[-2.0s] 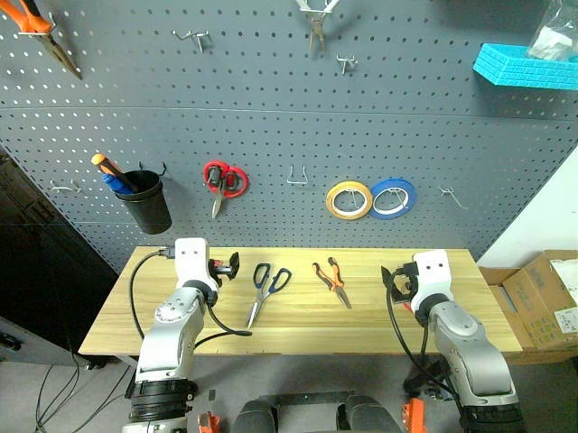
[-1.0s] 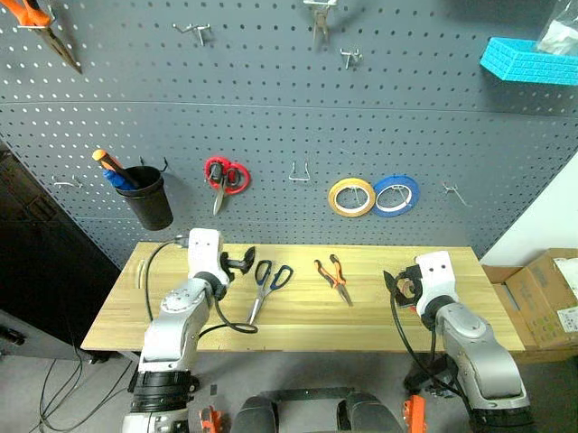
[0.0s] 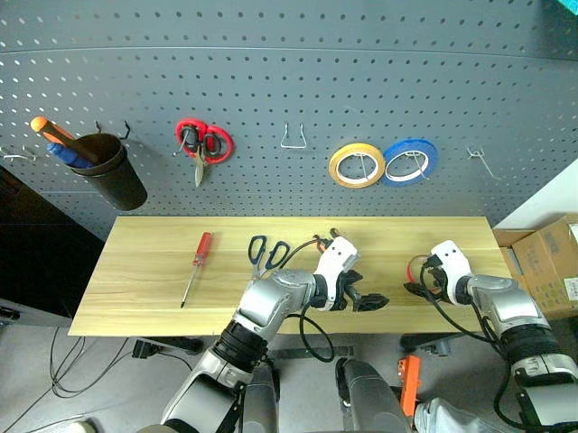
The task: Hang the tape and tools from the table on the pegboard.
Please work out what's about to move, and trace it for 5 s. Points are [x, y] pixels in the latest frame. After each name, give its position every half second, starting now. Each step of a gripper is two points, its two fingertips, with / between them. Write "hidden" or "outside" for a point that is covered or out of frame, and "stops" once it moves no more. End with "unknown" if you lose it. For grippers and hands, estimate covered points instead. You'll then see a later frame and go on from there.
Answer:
red tape roll: [424, 272] [428, 272] [441, 264] [487, 210] [498, 173] [483, 168] [467, 168] [452, 168] [431, 170] [440, 171] [470, 168]
orange and black pliers: [334, 253] [334, 251] [336, 251] [332, 257] [329, 260] [328, 261] [327, 261] [326, 261] [323, 261] [324, 257] [331, 253]
blue-handled scissors: [263, 263] [263, 262] [265, 261] [258, 266] [254, 271] [253, 273] [252, 273] [251, 273] [250, 274] [254, 270] [262, 261]
red-handled screwdriver: [198, 265] [198, 263] [200, 262] [194, 270] [190, 277] [190, 279] [189, 280] [188, 281] [188, 282] [191, 274] [197, 263]
left gripper: [361, 275]/[389, 300] [359, 272]/[387, 295] [359, 253]/[388, 275] [396, 204]/[427, 229] [406, 181]/[439, 206] [402, 178]/[434, 202] [401, 177]/[434, 201] [400, 176]/[434, 200] [355, 204]/[384, 222] [279, 253]/[307, 266] [244, 278]/[280, 282]
right gripper: [404, 285]/[432, 270] [415, 280]/[432, 270] [430, 276]/[437, 272] [463, 221]/[470, 219] [467, 186]/[475, 184] [455, 185]/[466, 182] [444, 194]/[464, 189] [433, 203]/[462, 197] [405, 246]/[440, 235] [337, 263]/[365, 253] [315, 270]/[342, 258]

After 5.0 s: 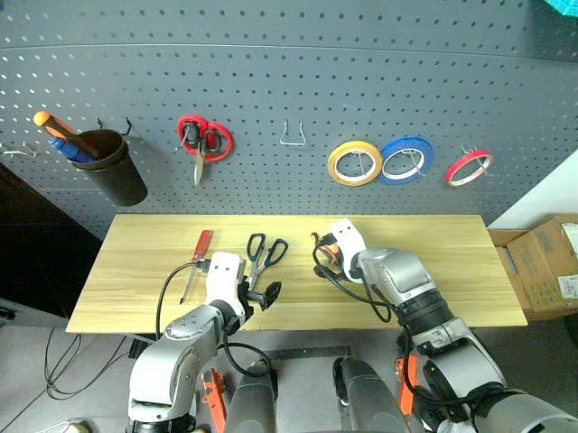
red tape roll: [470, 168] [477, 166] [475, 161] [479, 162] [486, 164] [479, 169] [481, 183] [484, 186] [488, 189] [489, 190] [478, 184]
orange and black pliers: [331, 253] [331, 250] [330, 248] [332, 248] [331, 233] [313, 153] [314, 89] [318, 108] [322, 127] [324, 126] [310, 126]
blue-handled scissors: [262, 261] [261, 258] [259, 256] [261, 255] [263, 254] [261, 258] [271, 263] [273, 263] [276, 263] [277, 263] [270, 264]
left gripper: [244, 278]/[280, 282] [245, 277]/[282, 282] [245, 280]/[282, 284] [252, 272]/[288, 276] [259, 246]/[296, 252] [260, 204]/[298, 210] [246, 182]/[287, 188] [241, 177]/[282, 183] [236, 172]/[277, 178] [242, 175]/[281, 182] [248, 233]/[279, 236]
right gripper: [315, 270]/[342, 258] [319, 262]/[344, 254] [320, 260]/[342, 252] [330, 257]/[341, 252] [329, 244]/[340, 238] [308, 169]/[326, 160] [308, 113]/[325, 108] [310, 127]/[325, 124] [312, 142]/[325, 141] [315, 159]/[346, 159] [306, 239]/[328, 206]

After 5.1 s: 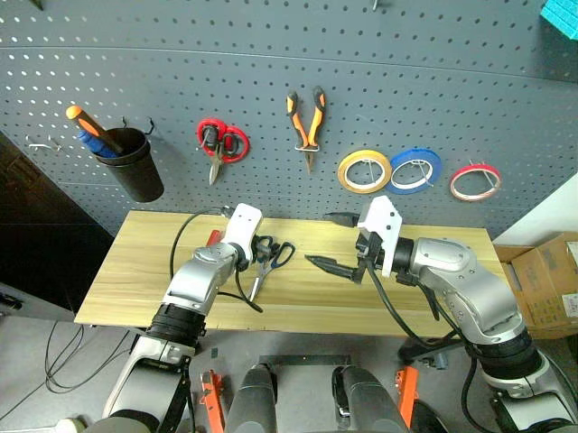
red tape roll: [475, 182] [467, 176] [472, 173] [473, 172] [474, 172] [475, 172] [477, 175] [482, 189] [474, 197] [469, 201] [465, 202]
orange and black pliers: [307, 126] [297, 124] [298, 119] [297, 118] [296, 118] [296, 118] [300, 120] [314, 131] [313, 143] [311, 148] [310, 151]
blue-handled scissors: [268, 264] [264, 264] [265, 261] [265, 260] [267, 259] [265, 248] [248, 205] [218, 190] [215, 177] [224, 179] [231, 182]
red-handled screwdriver: [203, 262] [199, 263] [200, 261] [199, 261] [199, 261] [199, 261] [198, 261] hidden [213, 269] hidden hidden
left gripper: [249, 245]/[278, 248] [237, 275]/[261, 281] [240, 282]/[263, 287] [245, 282]/[265, 285] [250, 280]/[257, 282] [249, 270]/[256, 273] [238, 234]/[245, 236] [216, 227]/[222, 227] [216, 214]/[222, 214] [222, 214]/[229, 215] [229, 217]/[236, 218]
right gripper: [304, 256]/[323, 216] [293, 286]/[299, 236] [299, 290]/[302, 241] [307, 290]/[310, 245] [309, 290]/[312, 245] [305, 281]/[312, 237] [288, 242]/[311, 204] [278, 226]/[303, 189] [275, 224]/[299, 185] [278, 220]/[303, 181] [283, 217]/[307, 179]

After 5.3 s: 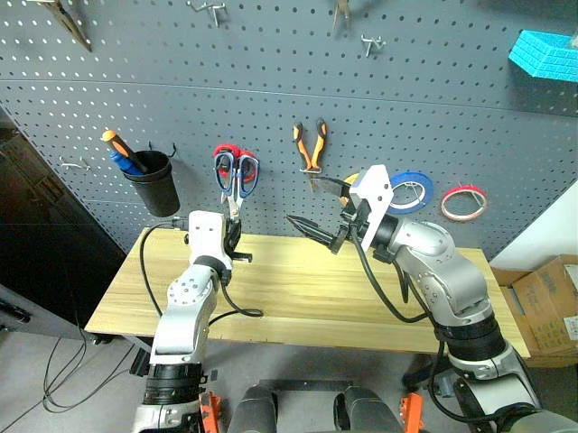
red tape roll: [463, 203] [461, 202] [460, 202] [460, 198] [472, 186] [472, 176] [474, 172] [474, 176] [473, 196] [473, 208] [475, 213]
orange and black pliers: [310, 152] [309, 152] [308, 152] [306, 150] [304, 133] [297, 123] [294, 117] [297, 122] [311, 141] [319, 155] [324, 159]
blue-handled scissors: [236, 184] [231, 181] [226, 179] [227, 178] [216, 166] [207, 160] [199, 156] [209, 155] [230, 167] [240, 174] [244, 175]
red-handled screwdriver: hidden hidden hidden [210, 274] [205, 266] [204, 263] [205, 261] [217, 219] [183, 217] [92, 110] [103, 81]
left gripper: [232, 218]/[239, 219] [224, 216]/[242, 217] [214, 216]/[245, 217] [190, 239]/[226, 242] [182, 251]/[214, 253] [193, 253]/[212, 256] [203, 254]/[211, 256] [218, 216]/[226, 218] [182, 215]/[191, 215] [91, 112]/[102, 110] [100, 83]/[110, 81]
right gripper: [286, 216]/[310, 178] [286, 216]/[310, 178] [286, 217]/[310, 178] [281, 241]/[303, 201] [276, 267]/[294, 228] [283, 263]/[301, 226] [288, 259]/[306, 223] [268, 207]/[302, 176] [258, 183]/[288, 155] [251, 173]/[280, 144] [247, 165]/[277, 136]

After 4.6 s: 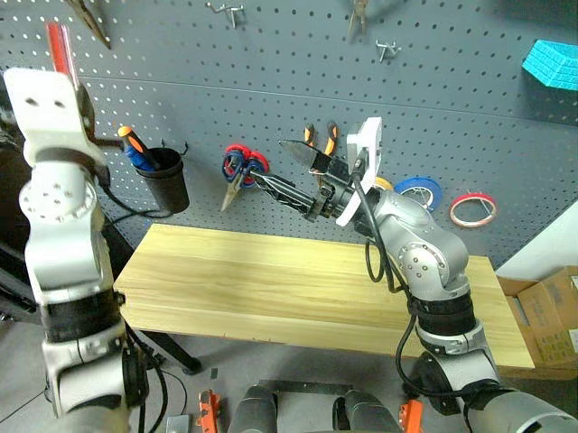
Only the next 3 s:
red tape roll: [472, 210] [476, 213] [470, 211] [468, 210] [468, 210] [460, 207] [455, 204]
orange and black pliers: [321, 157] [324, 159] [319, 158] [318, 158] [317, 158] [311, 157] [304, 157]
blue-handled scissors: [241, 175] [245, 175] [243, 177] [240, 176] [239, 176] [234, 178] [229, 180]
red-handled screwdriver: [72, 82] [111, 81] [141, 96] [153, 120] [166, 155] [158, 159] [153, 162]
left gripper: [70, 86]/[82, 84] [107, 82]/[118, 80] [139, 96]/[148, 95] [143, 111]/[160, 108] [144, 128]/[173, 124] [164, 146]/[204, 145] [229, 203]/[268, 204]
right gripper: [250, 171]/[278, 142] [246, 164]/[277, 134] [251, 165]/[282, 136] [256, 165]/[287, 137] [259, 165]/[290, 138] [284, 191]/[315, 166] [338, 229]/[372, 226]

